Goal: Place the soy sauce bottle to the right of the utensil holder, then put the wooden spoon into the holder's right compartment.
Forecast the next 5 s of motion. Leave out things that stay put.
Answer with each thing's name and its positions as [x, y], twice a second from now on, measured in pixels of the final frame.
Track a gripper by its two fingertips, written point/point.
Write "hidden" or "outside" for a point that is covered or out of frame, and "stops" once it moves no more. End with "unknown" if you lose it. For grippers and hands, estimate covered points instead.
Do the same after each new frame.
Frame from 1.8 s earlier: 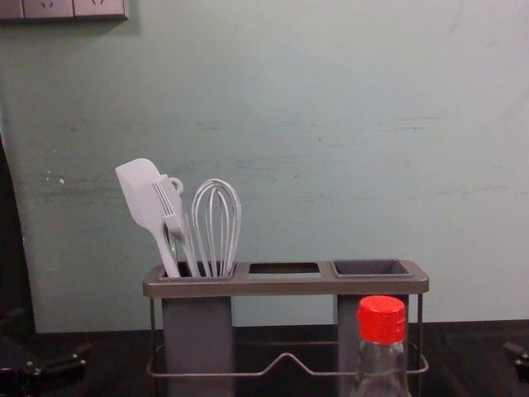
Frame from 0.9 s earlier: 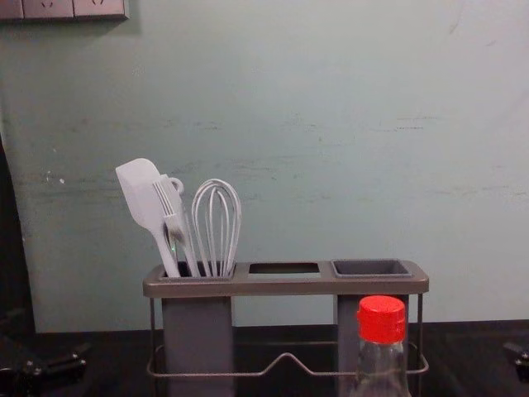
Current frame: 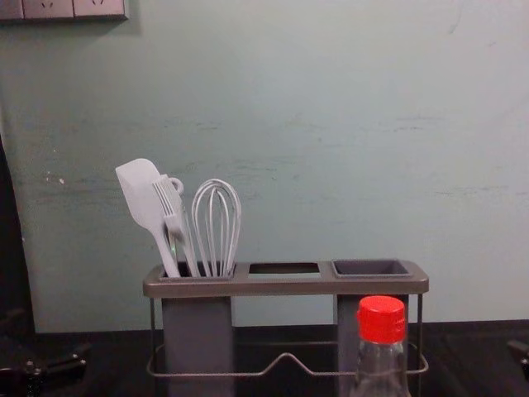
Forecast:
soy sauce bottle with red cap: [380, 392] [380, 392] [380, 392] [380, 392] [380, 392] [380, 392] [380, 392] [382, 391] [449, 383] [476, 363] [494, 340]
right gripper: [512, 347]/[527, 314] outside outside outside [347, 345]/[424, 305] [330, 339]/[406, 304] [317, 336]/[387, 308] [341, 332]/[378, 316] [409, 319]/[449, 305] [441, 295]/[479, 282] [462, 269]/[500, 257]

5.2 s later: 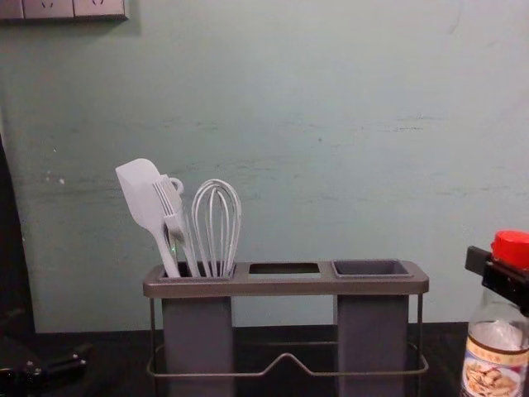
soy sauce bottle with red cap: [501, 331] [483, 332] [466, 333] [452, 334] stops
right gripper: [471, 258]/[508, 246] [459, 264]/[496, 253] [446, 270]/[483, 259] [440, 268]/[482, 257] [448, 237]/[513, 220] [397, 255]/[467, 228] [304, 364]/[374, 323] outside outside outside outside

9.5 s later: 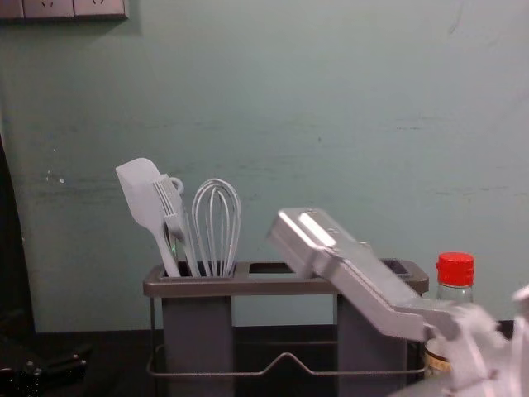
wooden spoon: hidden hidden hidden [420, 394] [423, 394] [419, 375] [400, 261] [380, 170] [362, 121] [365, 104] [357, 151]
right gripper: outside outside outside [334, 354]/[414, 306] [336, 352]/[417, 305] [330, 322]/[409, 276] [319, 200]/[395, 166] [309, 102]/[382, 76] [302, 51]/[375, 30] [314, 31]/[389, 12] [312, 76]/[384, 60]

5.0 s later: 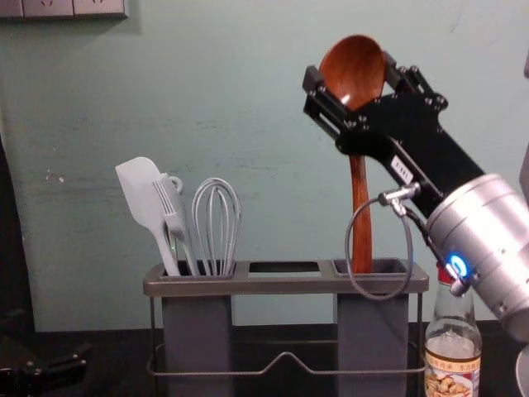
wooden spoon: [357, 151] [356, 198] [358, 231] [360, 242] [363, 268] [355, 281] stops
right gripper: [312, 76]/[384, 60] [312, 124]/[381, 108] [314, 157]/[382, 140] [316, 169]/[384, 151] [315, 167]/[389, 147] [317, 143]/[397, 122] [321, 137]/[400, 113] [326, 151]/[405, 124] outside outside outside

